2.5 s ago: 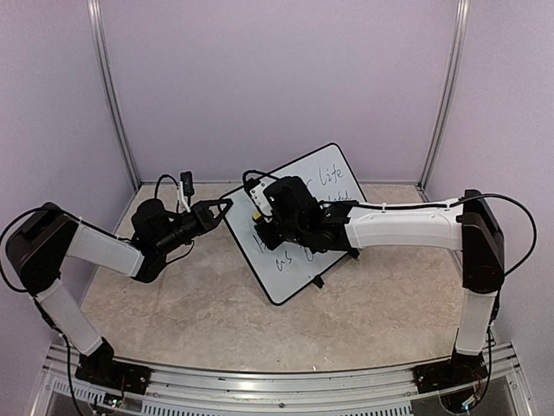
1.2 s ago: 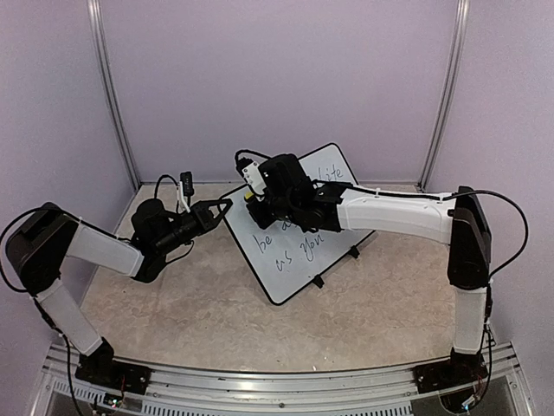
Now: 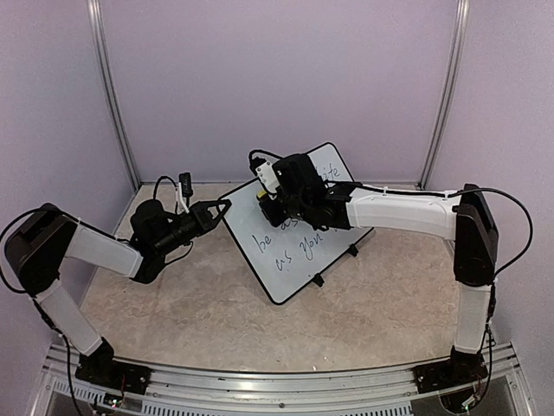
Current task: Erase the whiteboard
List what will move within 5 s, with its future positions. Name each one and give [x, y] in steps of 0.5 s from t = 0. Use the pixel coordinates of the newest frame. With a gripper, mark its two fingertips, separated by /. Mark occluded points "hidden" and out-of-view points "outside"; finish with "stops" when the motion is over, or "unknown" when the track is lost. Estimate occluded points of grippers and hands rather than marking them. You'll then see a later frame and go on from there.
yellow and black eraser: [266, 201] [275, 217] [268, 208] [276, 219] [272, 210] [276, 207] [273, 207] [273, 215] [279, 231] [283, 216] [274, 197]
robot's right gripper: [265, 201]/[273, 196] [276, 221]/[283, 216] [265, 206]/[272, 200] [276, 224]/[283, 218] [271, 210]/[278, 205] [273, 209]/[281, 204] [279, 223]/[287, 218] [265, 204]/[273, 199] [279, 236]/[287, 231] [283, 218]/[290, 213] [274, 203]/[281, 198]

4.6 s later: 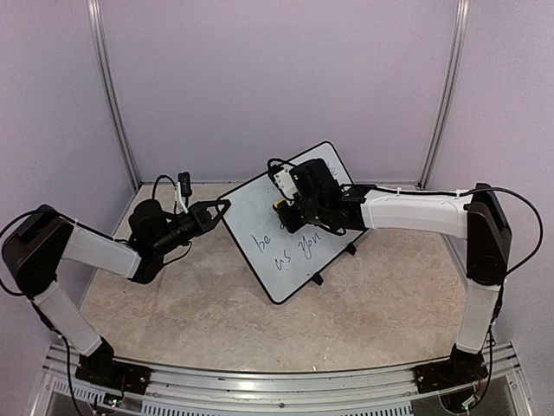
yellow and black eraser: [283, 209] [270, 192] [281, 196] [284, 200] [283, 196] [295, 200] [291, 198] [290, 191] [292, 211] [293, 214] [296, 206]
robot's right gripper: [280, 211]/[288, 206] [269, 194]/[277, 189] [281, 197]/[289, 193] [279, 201]/[287, 197] [275, 197]/[283, 193] [292, 198]/[300, 195] [287, 202]/[295, 198] [287, 189]/[295, 186] [288, 214]/[296, 209] [292, 212]/[300, 207] [296, 194]/[304, 190]

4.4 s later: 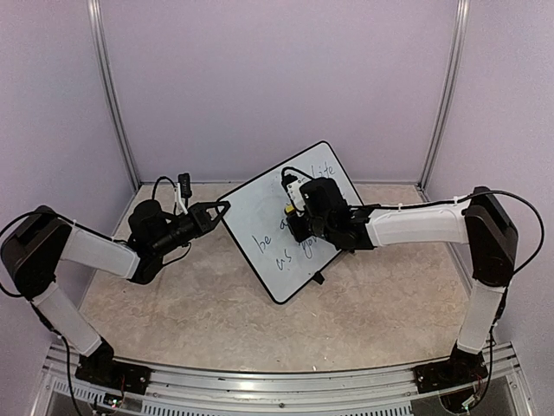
yellow and black eraser: [293, 217] [295, 208] [297, 200] [291, 195] [291, 190] [299, 183] [296, 189] [287, 192] [290, 196] [293, 185] [296, 185]
robot's right gripper: [292, 216]/[300, 212] [297, 193]/[305, 190] [293, 201]/[301, 197] [285, 198]/[293, 194] [282, 190]/[290, 187] [295, 179]/[303, 177] [287, 190]/[295, 188] [281, 190]/[289, 188] [284, 194]/[292, 192] [289, 185]/[297, 183] [288, 179]/[296, 176]

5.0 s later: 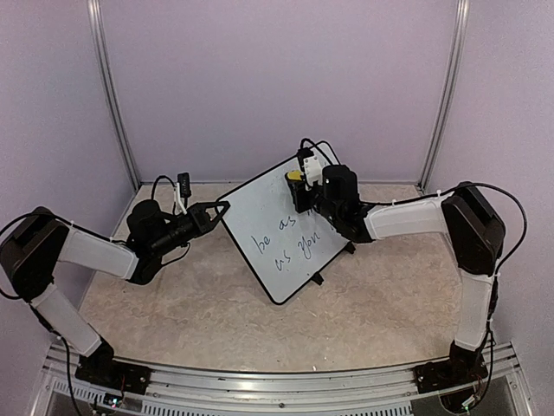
yellow and black eraser: [296, 185] [298, 183] [299, 182] [297, 172] [300, 181] [300, 166] [308, 181] [304, 168] [309, 172] [317, 178] [321, 174]
robot's right gripper: [290, 182]/[298, 180] [287, 174]/[295, 171] [293, 177]/[300, 175] [292, 168]/[299, 165] [295, 178]/[302, 175] [296, 163]/[304, 161] [304, 185]/[311, 182] [297, 158]/[304, 156] [306, 177]/[314, 176] [300, 153]/[307, 152] [318, 180]/[325, 178]

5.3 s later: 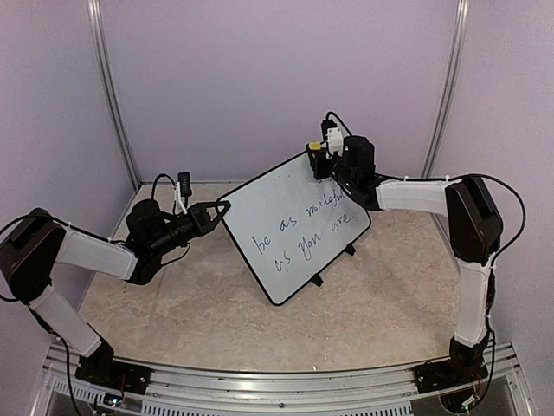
yellow and black eraser: [317, 155] [324, 181] [308, 163] [306, 168] [316, 170] [322, 167] [316, 161] [320, 171] [319, 162] [323, 166] [324, 161]
robot's right gripper: [312, 153]/[319, 152] [317, 178]/[324, 177] [301, 161]/[308, 159] [303, 166]/[310, 165] [313, 164]/[320, 163] [320, 175]/[327, 174] [310, 159]/[317, 159] [314, 173]/[321, 172] [308, 151]/[315, 150] [321, 172]/[328, 172] [316, 152]/[323, 151]

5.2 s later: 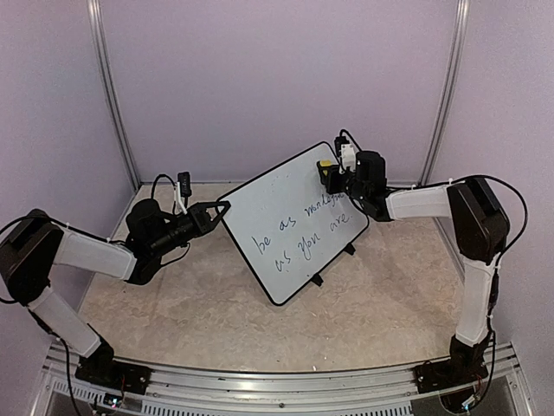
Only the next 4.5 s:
yellow and black eraser: [327, 172] [325, 158] [332, 173] [331, 162] [333, 162] [332, 156] [333, 158] [334, 162] [333, 171] [306, 185]
robot's right gripper: [321, 170]/[327, 169] [320, 158]/[327, 157] [325, 172]/[331, 171] [326, 154]/[332, 154] [329, 170]/[336, 169] [326, 148]/[333, 148] [326, 158]/[332, 158] [327, 157]/[333, 157] [331, 169]/[337, 169] [299, 182]/[306, 180]

